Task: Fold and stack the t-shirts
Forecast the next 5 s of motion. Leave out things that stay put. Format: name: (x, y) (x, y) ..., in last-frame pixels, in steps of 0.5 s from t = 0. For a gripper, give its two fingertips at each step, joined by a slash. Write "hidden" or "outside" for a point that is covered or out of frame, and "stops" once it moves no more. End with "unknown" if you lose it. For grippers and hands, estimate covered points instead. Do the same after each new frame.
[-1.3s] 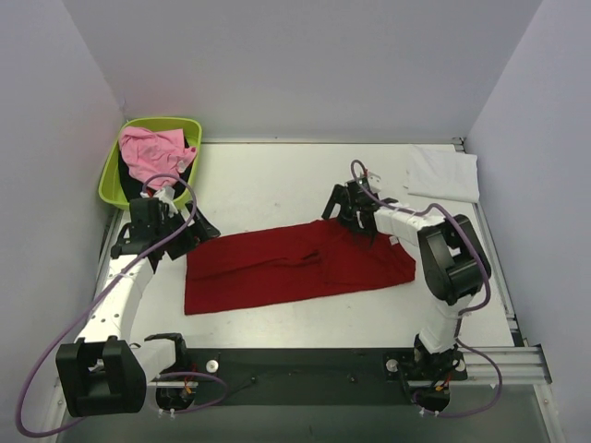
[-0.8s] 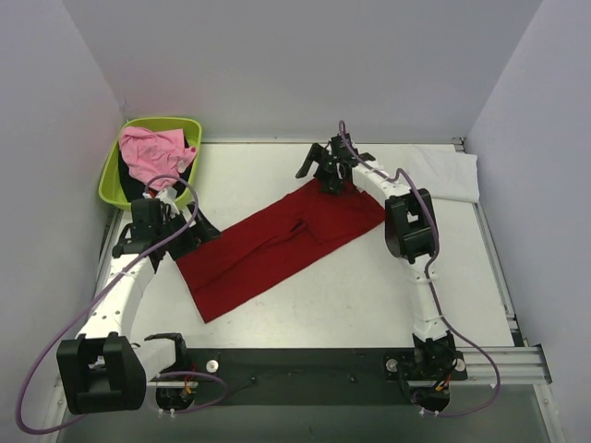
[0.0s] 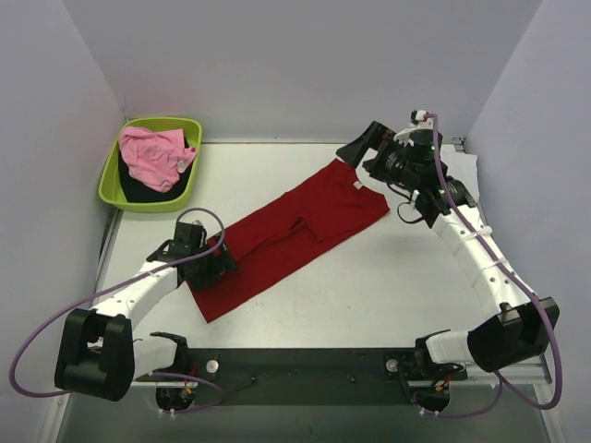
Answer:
red t-shirt: (290, 240) (306, 246) (322, 253) (333, 258) (333, 260) (333, 261) (333, 261) (314, 244) (298, 242) stops
robot's left gripper: (213, 283)/(239, 268) (241, 286)/(267, 276) (303, 310)/(332, 308) (345, 331)/(375, 335) (343, 279)/(372, 289) (239, 252)/(266, 247) (239, 260)/(266, 255) (234, 256)/(260, 248) stops
robot's right gripper: (338, 151)/(361, 160) (341, 178)/(365, 186) (346, 183)/(371, 192) (351, 188)/(379, 196) (332, 206)/(357, 215) (310, 229)/(331, 238) (305, 236)/(324, 246) (288, 218)/(306, 227) (270, 221)/(289, 226) (274, 182)/(296, 185) (287, 179)/(306, 189)

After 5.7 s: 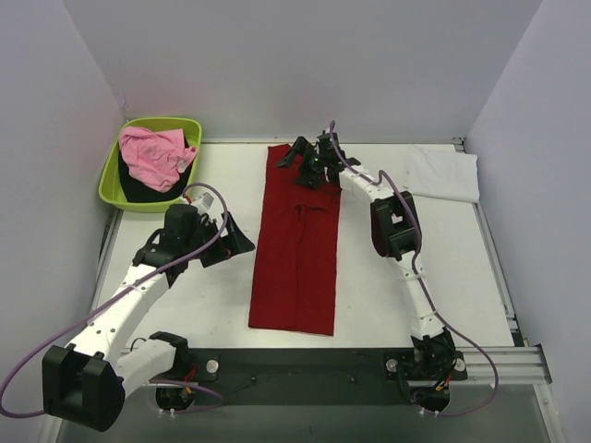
robot's left gripper: (230, 256)/(254, 246) (229, 261)/(253, 251) (225, 282)/(249, 271) (240, 306)/(260, 297) (243, 320)/(261, 311) (255, 313)/(261, 309) (260, 311)/(260, 311) (262, 313)/(262, 313) (263, 314)/(263, 314) (268, 322)/(268, 322) (268, 328)/(268, 328)
robot's right gripper: (275, 167)/(291, 179) (271, 163)/(287, 174) (316, 141)/(338, 145) (318, 254)/(346, 251) (322, 282)/(350, 279) (325, 292)/(352, 289) (327, 310)/(352, 309) (320, 319)/(339, 320) (326, 323)/(332, 323) (329, 326)/(329, 326) (335, 329)/(335, 329)

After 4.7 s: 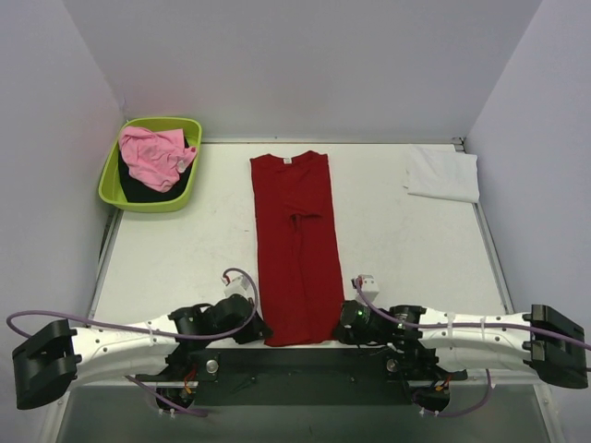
red t-shirt: (296, 249) (296, 244) (295, 232) (295, 221) (295, 218) (295, 216) stops
robot's left gripper: (271, 332)/(271, 332) (271, 319)/(271, 319) (266, 287)/(266, 287) (267, 259)/(267, 259) (266, 245)/(266, 245) (263, 237)/(263, 237) (266, 227)/(266, 227) (239, 219)/(257, 203) (258, 239)/(278, 228) (273, 251)/(287, 247) (278, 267)/(289, 260)
robot's right gripper: (332, 336)/(332, 336) (334, 323)/(334, 323) (337, 284)/(337, 284) (327, 251)/(327, 251) (324, 232)/(324, 232) (325, 226)/(325, 226) (326, 218)/(326, 218) (313, 193)/(331, 199) (293, 212)/(319, 215) (283, 221)/(307, 227) (274, 225)/(296, 234)

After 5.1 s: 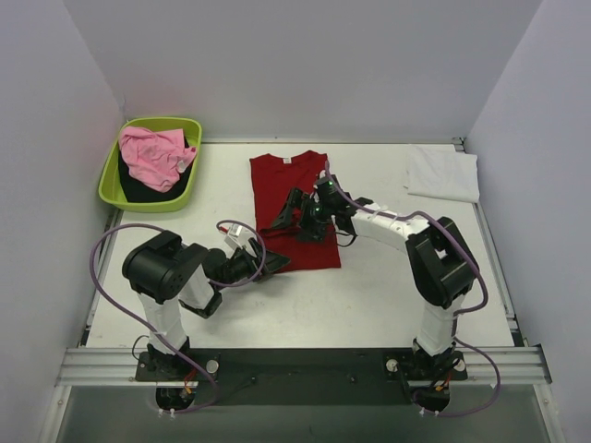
red t-shirt: (295, 212) (295, 212) (295, 206) (295, 201) (295, 201) (295, 201) (295, 201) (294, 206) (290, 216) (296, 238) (304, 253)
robot's left gripper: (280, 266)/(290, 260) (280, 267)/(290, 260) (280, 267)/(290, 262) (284, 266)/(294, 261) (269, 203)/(291, 205) (259, 244)/(284, 241) (267, 237)/(291, 234) (269, 244)/(291, 242) (267, 256)/(290, 254) (256, 289)/(280, 286) (248, 313)/(274, 311)
robot's right gripper: (272, 227)/(293, 237) (266, 221)/(286, 232) (270, 202)/(288, 215) (272, 187)/(291, 199) (285, 213)/(307, 218) (300, 225)/(325, 228) (300, 234)/(325, 237) (301, 237)/(326, 240) (303, 242)/(327, 245) (298, 284)/(325, 283) (306, 311)/(335, 309)

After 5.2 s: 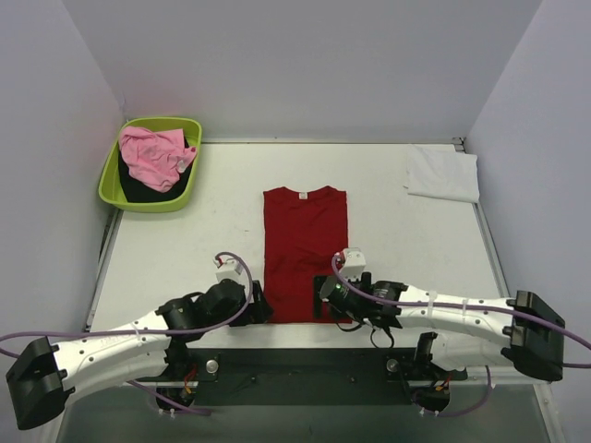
red t-shirt: (307, 257) (307, 257) (307, 257) (307, 257) (307, 257) (307, 257) (305, 259) (302, 264) (300, 252) (297, 236) (299, 232)
robot's left gripper: (245, 313)/(272, 311) (251, 315)/(274, 312) (266, 317)/(276, 316) (273, 317)/(273, 317) (272, 317)/(272, 317) (272, 317)/(272, 317) (272, 317)/(272, 317) (266, 325)/(266, 325) (265, 311)/(265, 311) (256, 268)/(256, 268) (257, 232)/(257, 232)
robot's right gripper: (312, 307)/(342, 303) (330, 304)/(362, 303) (334, 310)/(365, 310) (334, 313)/(365, 314) (337, 318)/(359, 319) (344, 316)/(359, 318) (343, 315)/(346, 315) (342, 321)/(342, 321) (332, 302)/(333, 302) (337, 260)/(337, 260) (328, 220)/(329, 220)

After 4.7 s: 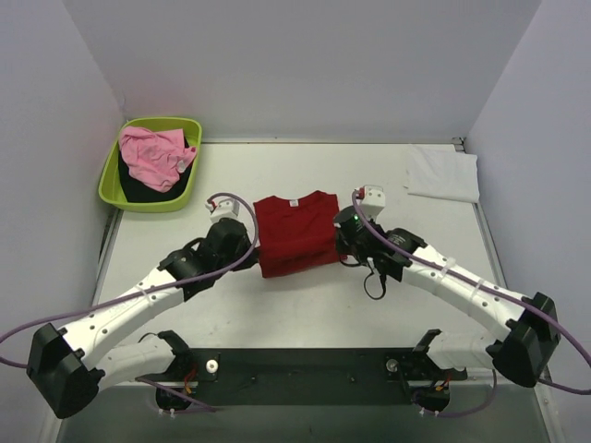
red t-shirt: (299, 234) (299, 231) (298, 227) (302, 219) (306, 214) (306, 214) (306, 214) (306, 220) (305, 232) (305, 244) (305, 245)
robot's left gripper: (256, 252)/(256, 252) (257, 221)/(257, 221) (255, 208)/(255, 208) (262, 201)/(262, 201) (257, 188)/(278, 178) (281, 187)/(303, 179) (292, 211)/(309, 205) (291, 226)/(308, 222) (291, 244)/(308, 241) (286, 253)/(305, 251) (281, 244)/(301, 244)
robot's right gripper: (336, 237)/(336, 237) (325, 209)/(325, 209) (323, 199)/(324, 199) (327, 194)/(327, 194) (325, 184)/(345, 192) (309, 180)/(334, 189) (319, 188)/(342, 198) (373, 164)/(396, 179) (395, 161)/(417, 177) (399, 159)/(420, 175) (395, 161)/(412, 180)

